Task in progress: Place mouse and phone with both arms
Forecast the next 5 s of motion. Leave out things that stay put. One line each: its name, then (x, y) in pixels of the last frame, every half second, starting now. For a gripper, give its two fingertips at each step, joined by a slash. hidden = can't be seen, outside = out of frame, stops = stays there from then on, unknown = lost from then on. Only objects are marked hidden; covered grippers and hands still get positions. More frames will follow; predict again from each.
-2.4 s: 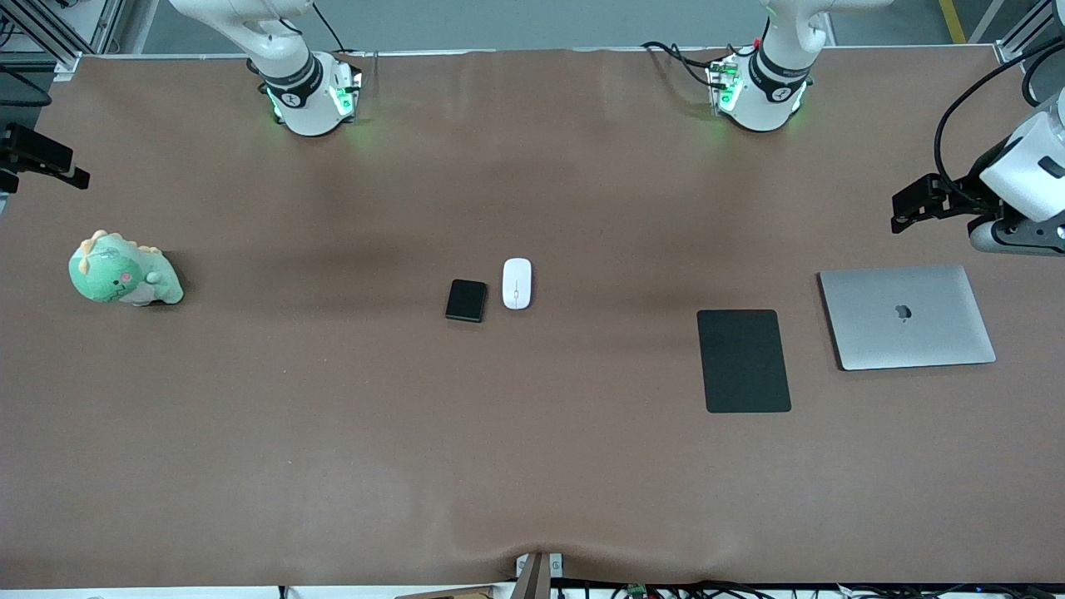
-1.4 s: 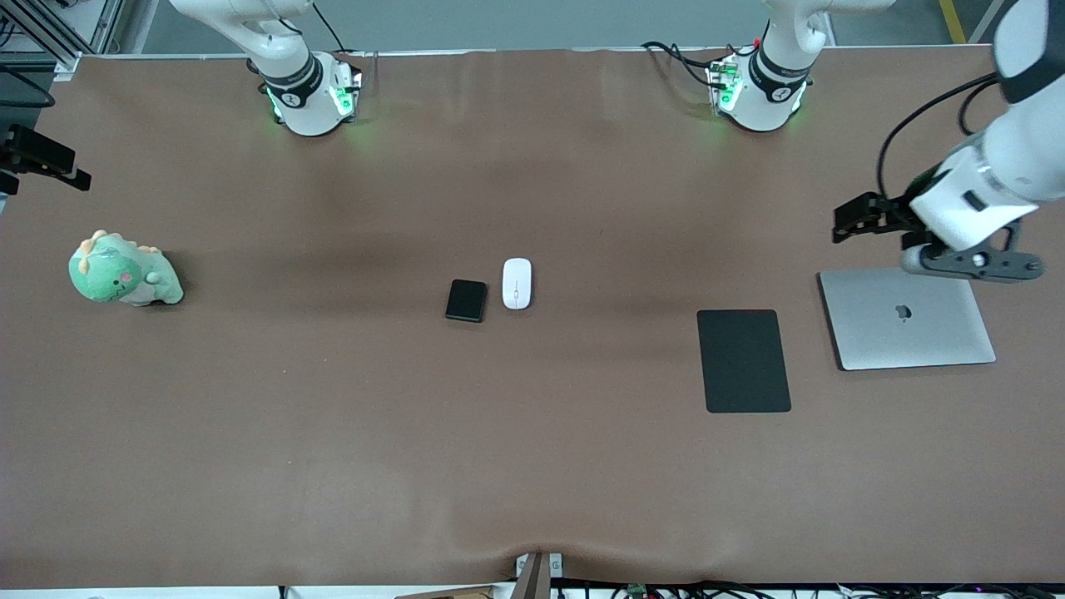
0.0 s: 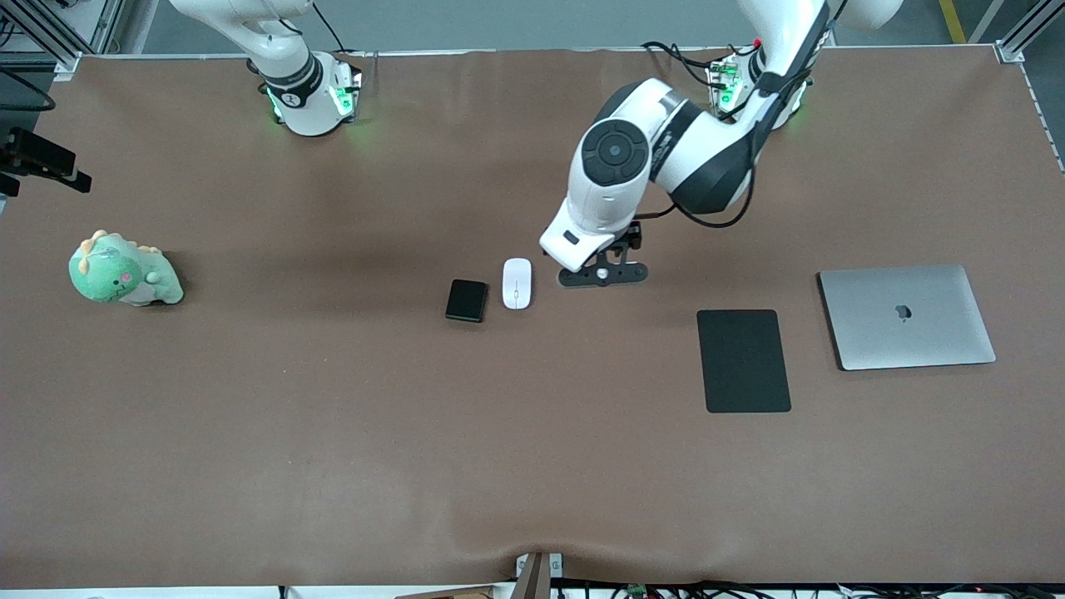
robot's left gripper: (562, 255)/(613, 252) (527, 276)/(576, 272) (505, 283)/(551, 283) (500, 286)/(543, 287) (495, 284)/(536, 285) (498, 284)/(537, 285) (502, 286)/(529, 286) (510, 291)/(539, 289) (563, 323)/(593, 317) (631, 345)/(662, 338) (685, 353)/(718, 351)
robot's right gripper: (22, 190)/(88, 186) (46, 218)/(108, 216) (65, 236)/(123, 235) (84, 263)/(141, 262) (122, 296)/(178, 294) (167, 295)/(217, 296) (218, 292)/(268, 295) (280, 296)/(329, 301) (338, 300)/(385, 307) (388, 300)/(432, 308) (428, 302)/(470, 312)

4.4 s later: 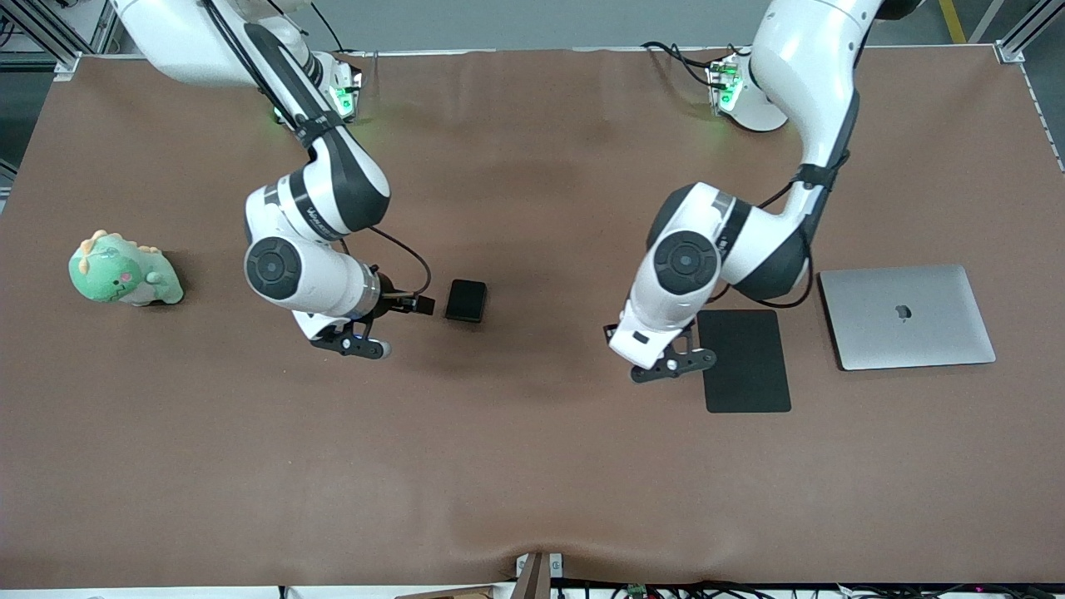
small black phone: (466, 301) (466, 301) (466, 301) (466, 301) (466, 301) (466, 301) (463, 301) (423, 306) (376, 304) (322, 292) (276, 289)
robot's left gripper: (622, 344)/(653, 336) (672, 351)/(705, 348) (728, 354)/(760, 357) (729, 357)/(759, 360) (719, 362)/(747, 366) (720, 367)/(749, 369) (715, 365)/(757, 368) (740, 361)/(788, 363) (783, 333)/(836, 333) (839, 295)/(899, 297) (887, 265)/(953, 270)
robot's right gripper: (382, 299)/(427, 307) (425, 302)/(467, 311) (435, 305)/(476, 313) (444, 302)/(483, 310) (448, 298)/(488, 306) (447, 298)/(484, 306) (447, 299)/(480, 305) (409, 305)/(444, 314) (355, 301)/(390, 309) (306, 292)/(340, 297) (257, 290)/(291, 294)

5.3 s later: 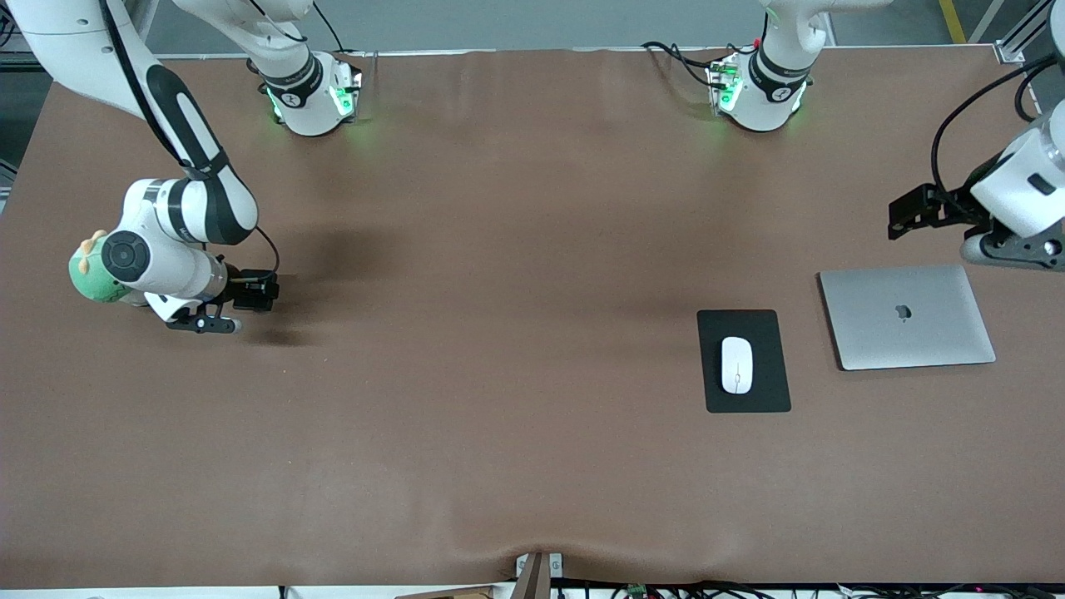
robot's left gripper: (892, 236)/(963, 242) (895, 201)/(966, 208) (886, 202)/(955, 209) (888, 212)/(958, 218) (895, 213)/(966, 218) (903, 215)/(974, 219) stops
robot's right gripper: (240, 291)/(274, 294) (235, 293)/(268, 295) (236, 295)/(269, 295) (229, 294)/(269, 294) (208, 305)/(251, 305) (179, 322)/(226, 322) (135, 327)/(188, 327) (94, 316)/(155, 315) (68, 295)/(136, 293) (14, 231)/(90, 230) (9, 178)/(85, 173)

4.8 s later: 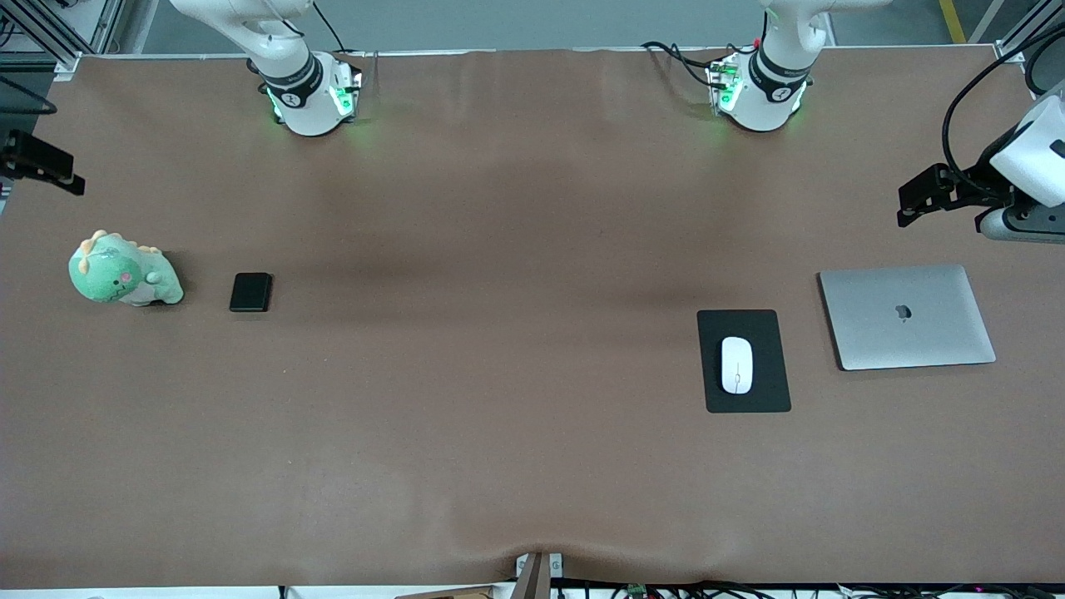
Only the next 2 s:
robot's right gripper: (5, 191)/(82, 187) (18, 170)/(92, 161) (8, 177)/(85, 165) outside/(76, 176) (0, 191)/(77, 178)

